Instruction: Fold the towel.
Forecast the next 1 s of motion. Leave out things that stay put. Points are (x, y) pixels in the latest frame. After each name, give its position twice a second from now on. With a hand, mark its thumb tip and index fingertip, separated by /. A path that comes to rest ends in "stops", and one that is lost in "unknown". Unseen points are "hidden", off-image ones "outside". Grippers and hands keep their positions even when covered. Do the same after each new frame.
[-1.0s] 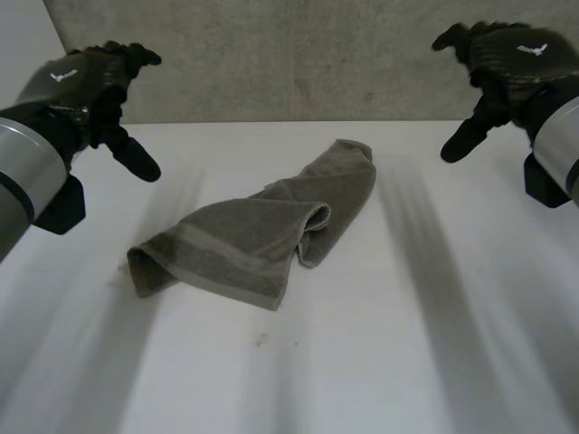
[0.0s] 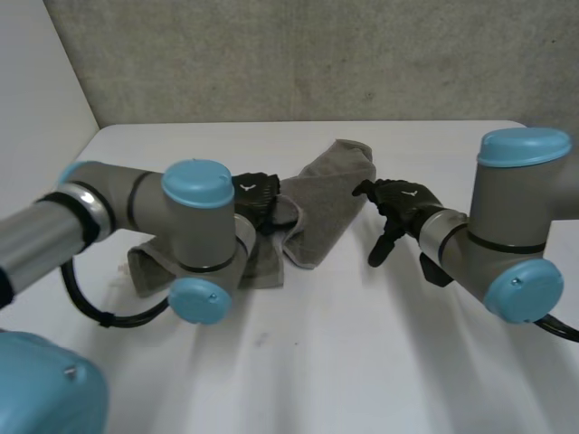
gray towel: (268, 222) (242, 205) (213, 204)
left robot hand: (293, 223)/(279, 201) (209, 192)/(214, 167) (184, 169)/(194, 136)
right robot hand: (373, 263)/(354, 193) (280, 285)/(277, 207) (264, 264)/(269, 193)

